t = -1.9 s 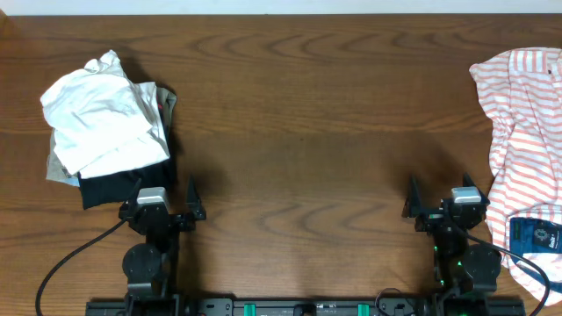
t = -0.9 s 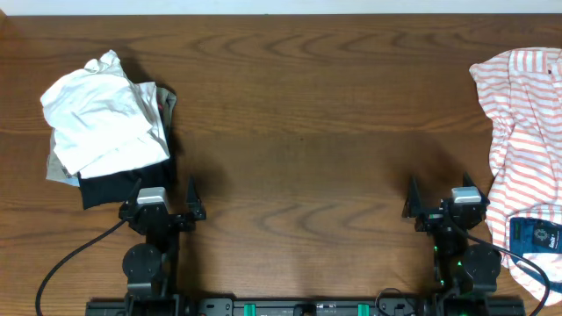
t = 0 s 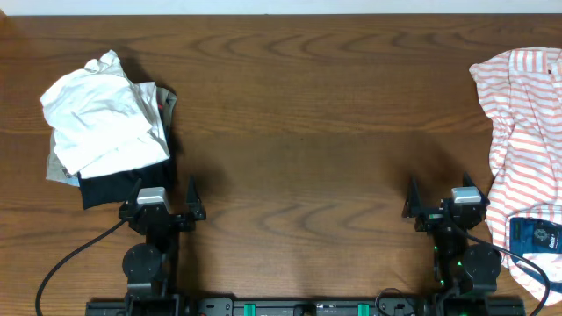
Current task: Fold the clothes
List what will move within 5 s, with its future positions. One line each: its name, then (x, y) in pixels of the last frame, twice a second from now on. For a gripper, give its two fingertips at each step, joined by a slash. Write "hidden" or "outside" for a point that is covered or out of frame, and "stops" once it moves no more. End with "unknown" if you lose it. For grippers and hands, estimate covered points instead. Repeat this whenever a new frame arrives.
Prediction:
pink and white striped shirt: (530, 156) (530, 156) (530, 156) (530, 156) (530, 156) (530, 156) (530, 156) (530, 155) (515, 139) (466, 114) (433, 109)
robot's left gripper: (145, 180)/(192, 176) (145, 180)/(192, 176) (146, 181)/(191, 175) (138, 175)/(184, 165) (143, 155)/(187, 143) stops
robot's right gripper: (412, 177)/(461, 175) (412, 177)/(461, 175) (412, 178)/(460, 176) (434, 166)/(485, 173) (434, 158)/(482, 170) (558, 187)/outside outside outside (529, 118)/(529, 118) (360, 106)/(360, 106) (279, 122)/(279, 122)

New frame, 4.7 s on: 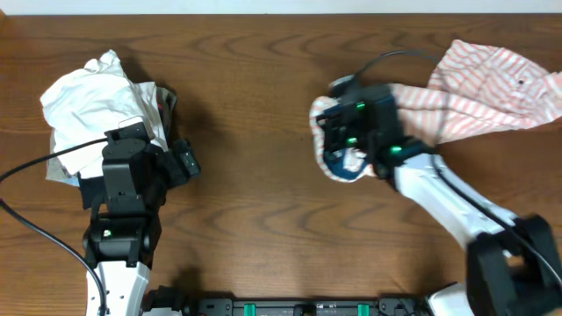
pink and white striped shirt: (443, 107) (426, 111) (409, 115) (400, 117) (400, 117) (397, 114) (367, 110) (357, 110) (356, 107) (351, 98) (328, 102)
robot's left gripper: (145, 153)/(188, 140) (145, 153)/(188, 140) (174, 150)/(216, 142) (261, 172)/(297, 165) (284, 166)/(306, 156) (275, 134)/(276, 133) (229, 80)/(230, 80) (221, 83)/(221, 83) (220, 84)/(221, 84) (209, 78)/(210, 78) (206, 84)/(207, 84)
robot's right gripper: (314, 120)/(314, 120) (284, 114)/(301, 105) (409, 98)/(440, 103) (431, 118)/(465, 129) (432, 122)/(463, 132) (434, 123)/(460, 132) (434, 125)/(463, 134) (427, 124)/(461, 124) (439, 128)/(439, 128) (492, 9)/(499, 9) (432, 96)/(473, 101)

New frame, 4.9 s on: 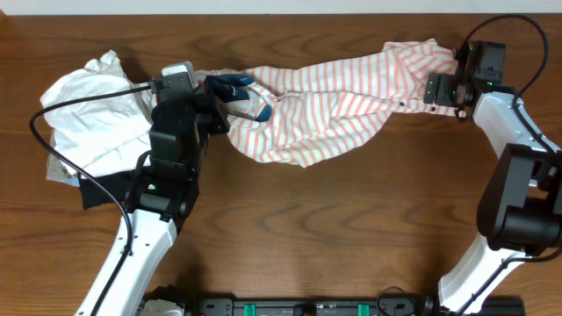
pink and white striped shirt: (328, 102) (327, 102) (326, 102) (326, 102) (349, 109) (365, 120) (367, 128) (371, 132) stops
robot's left gripper: (207, 84)/(207, 84) (205, 87)/(206, 87) (204, 87)/(205, 87) (205, 88)/(206, 88) (203, 82)/(204, 82) (180, 77)/(181, 77) (200, 88)/(208, 87) (177, 134)/(221, 127) (210, 150)/(247, 144) (216, 157)/(251, 149) (240, 162)/(241, 161)
robot's right gripper: (430, 89)/(471, 95) (436, 106)/(476, 108) (429, 97)/(459, 96) (440, 98)/(440, 98) (497, 58)/(497, 58) (538, 71)/(538, 71) (460, 95)/(503, 96) (463, 127)/(508, 136) (468, 134)/(510, 151) (467, 137)/(508, 154) (467, 142)/(507, 159)

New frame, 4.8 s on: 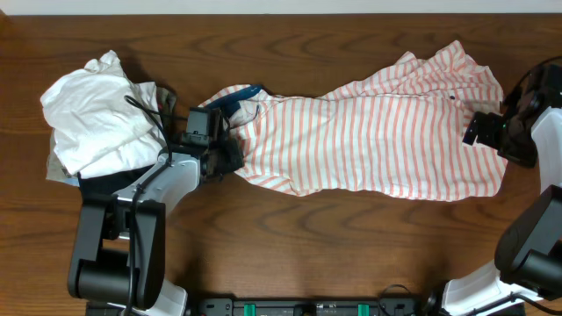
pink and white striped shirt: (373, 134) (374, 135) (375, 135) (371, 125) (368, 104) (368, 106) (366, 86) (354, 76) (352, 103) (373, 121) (327, 40)
robot's left gripper: (239, 158)/(240, 157) (233, 144)/(233, 143) (232, 144)/(233, 144) (231, 131)/(232, 131) (229, 79)/(230, 79) (233, 73)/(234, 73) (237, 58)/(238, 58) (185, 1)/(186, 2) (157, 36)/(158, 36) outside outside
robot's right gripper: (466, 139)/(507, 156) (462, 164)/(501, 184) (450, 184)/(480, 202) (483, 149)/(483, 149) (533, 92)/(533, 92) (533, 92)/(533, 92) (537, 90)/(537, 90) outside outside outside outside

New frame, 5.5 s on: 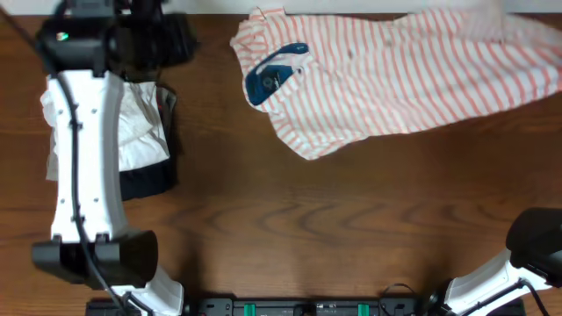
pink and white striped shirt: (388, 73) (383, 90) (383, 90) (383, 90) (383, 89) (380, 89) (365, 92) (371, 106) stops
robot's left gripper: (197, 48)/(198, 48) (242, 94)/(243, 94) (287, 149)/(294, 148) (301, 161)/(315, 160) (317, 157)/(321, 156) (323, 114)/(324, 114) (241, 44)/(244, 44) (271, 106)/(283, 105) (282, 161)/(300, 158) (296, 159)/(296, 159) (297, 101)/(298, 101)
robot's right gripper: outside outside outside outside outside outside (556, 91)/(556, 91) stops

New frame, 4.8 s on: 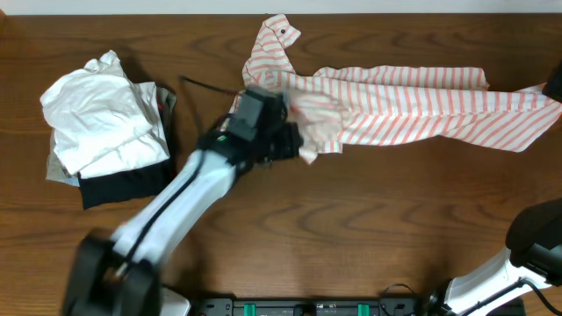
robot's left gripper: (303, 141)/(304, 140) (285, 58)/(286, 58) (279, 21)/(280, 21) outside (269, 82)/(299, 75) (253, 104)/(289, 99) (273, 101)/(287, 100) (298, 38)/(299, 38) (258, 42)/(293, 35) (251, 71)/(288, 73) (252, 69)/(287, 79)

